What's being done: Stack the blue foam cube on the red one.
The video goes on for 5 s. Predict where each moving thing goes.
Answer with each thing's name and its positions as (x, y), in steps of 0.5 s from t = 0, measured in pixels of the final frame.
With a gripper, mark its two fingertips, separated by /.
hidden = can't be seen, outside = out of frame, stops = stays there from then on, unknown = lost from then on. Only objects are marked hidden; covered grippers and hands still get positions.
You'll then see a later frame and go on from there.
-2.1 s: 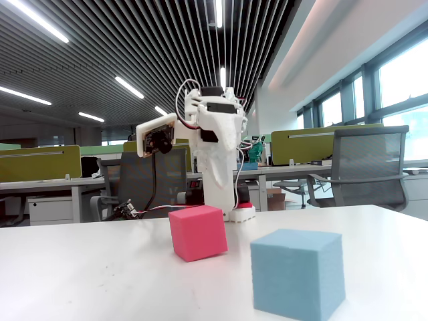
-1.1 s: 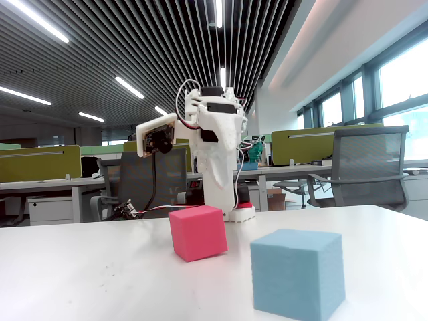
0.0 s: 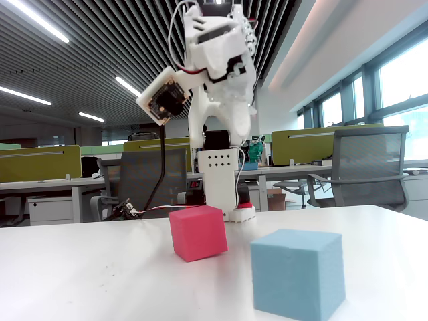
blue foam cube: (298, 274) (298, 274) (298, 274) (296, 274) (293, 276) (289, 278) (279, 259) (270, 188) (231, 134) (192, 158) (180, 184)
white robot gripper: (218, 75)/(243, 137) (246, 129)/(276, 174) (274, 182)/(309, 211) (282, 216)/(317, 233) (275, 237)/(308, 245) (269, 258)/(299, 257) (259, 240)/(289, 240) (252, 167)/(279, 176) (214, 116)/(241, 129) (175, 141)/(204, 151) (163, 170)/(195, 175)

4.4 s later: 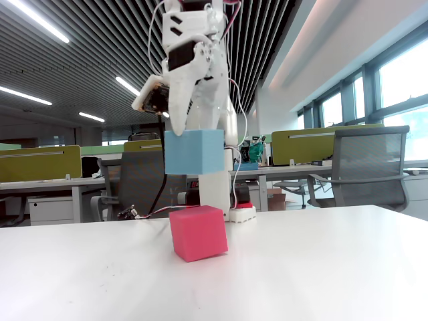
blue foam cube: (195, 152) (181, 182) (180, 193) stops
white robot gripper: (178, 134)/(207, 146) (164, 168)/(195, 173) (160, 181)/(195, 181) (179, 145)/(206, 157) (204, 115)/(219, 137) (217, 142)/(220, 162) (224, 168)/(224, 187) (222, 172)/(222, 192) stops

